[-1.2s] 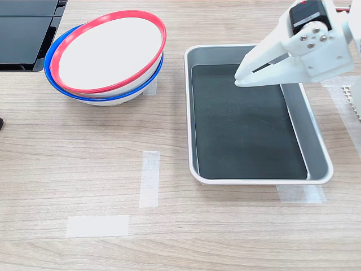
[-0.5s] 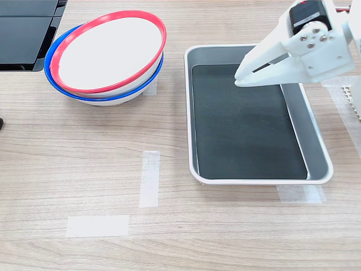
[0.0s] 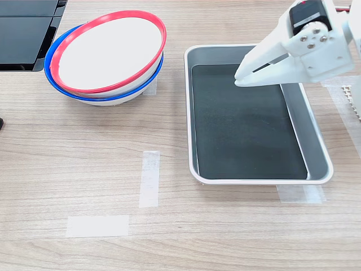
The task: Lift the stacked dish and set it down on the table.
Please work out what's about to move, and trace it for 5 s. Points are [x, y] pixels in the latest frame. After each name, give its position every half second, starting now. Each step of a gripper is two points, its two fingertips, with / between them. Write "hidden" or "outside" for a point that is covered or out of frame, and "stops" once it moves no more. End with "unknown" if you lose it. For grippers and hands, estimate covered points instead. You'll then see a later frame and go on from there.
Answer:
white dish with red rim: [108, 54] [108, 54] [108, 54] [107, 53] [98, 47] [74, 53] [66, 96] [74, 158] [88, 169] stops
white robot gripper: [236, 77]/[236, 84] [232, 66]/[239, 73] [160, 32]/[186, 45] [142, 34]/[162, 52] [147, 32]/[157, 47] [142, 30]/[149, 49] [137, 65]/[146, 81] [138, 125]/[150, 132] [155, 142]/[168, 148] [159, 90]/[168, 96] [188, 61]/[190, 67]

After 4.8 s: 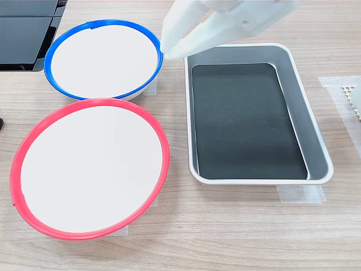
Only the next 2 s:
white robot gripper: [162, 51]/[166, 57] [227, 75]/[227, 81] [236, 86]/[236, 93] stops

